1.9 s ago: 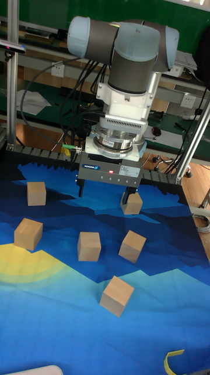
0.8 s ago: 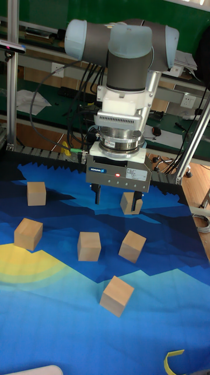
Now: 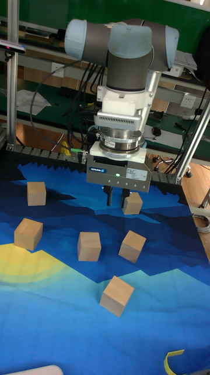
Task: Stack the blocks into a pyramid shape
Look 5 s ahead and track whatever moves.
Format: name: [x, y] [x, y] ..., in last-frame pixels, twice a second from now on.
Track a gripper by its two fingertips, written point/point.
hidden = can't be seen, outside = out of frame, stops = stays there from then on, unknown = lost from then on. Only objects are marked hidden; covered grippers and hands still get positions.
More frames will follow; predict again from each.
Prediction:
gripper: [109, 206]/[122, 208] [113, 206]/[121, 208] [119, 206]/[124, 207] [127, 205]/[132, 205] [128, 202]/[133, 202] [125, 202]/[130, 203] [122, 203]/[127, 203] [122, 204]/[127, 204] [124, 208]/[129, 209] [128, 212]/[133, 212] [132, 214]/[137, 214]

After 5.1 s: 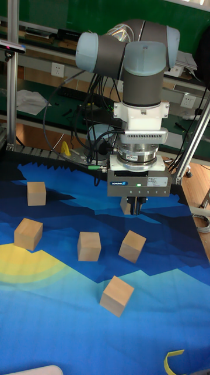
wooden cube: [132, 246] [132, 246] [132, 246] [132, 246] [132, 246] [132, 246] [132, 246] [132, 246] [129, 245] [123, 243] [116, 243]
gripper: [133, 215]/[138, 215] [130, 212]/[135, 213] [125, 206]/[130, 207] [129, 219]/[135, 219] [134, 231]/[139, 231] [149, 249]/[154, 249] [171, 267]/[176, 267] [156, 255]/[160, 255] [143, 244]/[147, 245] [135, 241]/[139, 242] [129, 244]/[133, 245]

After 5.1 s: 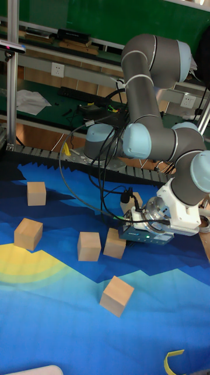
wooden cube: [115, 243] [114, 243] [114, 243] [113, 242] [111, 241] [108, 242] [106, 242] [105, 243] [105, 243] hidden hidden
gripper: [127, 245]/[132, 246] [132, 246]/[136, 246] [127, 235]/[132, 236] [124, 234]/[129, 234] [121, 233]/[125, 232] [119, 235]/[123, 234] [119, 240]/[123, 238] [122, 246]/[126, 246] [120, 259]/[125, 258] [98, 268]/[103, 267] [87, 265]/[92, 265]

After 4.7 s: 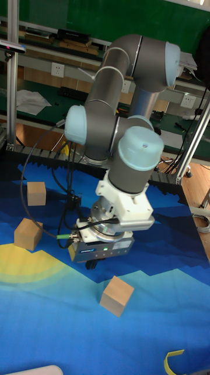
gripper: [88, 269]/[93, 269] [87, 263]/[92, 262] [86, 257]/[91, 256] [86, 254]/[90, 253] [85, 250]/[90, 250] [96, 250]/[101, 250] [107, 250]/[112, 250] [117, 250]/[122, 249] [126, 248]/[130, 248] [124, 246]/[128, 246] [118, 246]/[122, 246]

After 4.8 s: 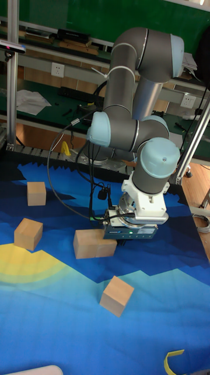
wooden cube: [105, 243] [104, 244] [103, 244] [100, 246] stops
wooden cube: [86, 244] [84, 244] [83, 244] [80, 244] stops
gripper: [118, 245]/[123, 245] [117, 247]/[122, 247] [115, 248]/[120, 248] [112, 251]/[116, 251] [115, 251]/[120, 251] [116, 248]/[121, 248] [116, 246]/[120, 246] [115, 243]/[120, 243] [114, 244]/[118, 244] [112, 244]/[117, 244] [111, 244]/[116, 243]

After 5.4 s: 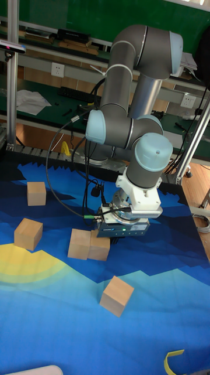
gripper: [111, 244]/[116, 243] [113, 245]/[117, 245] [121, 251]/[126, 251] [112, 263]/[117, 263] [97, 266]/[102, 266] [83, 262]/[88, 262] [74, 259]/[79, 259] [74, 255]/[79, 255] [75, 251]/[80, 251] [75, 250]/[80, 249] [76, 249]/[81, 248]

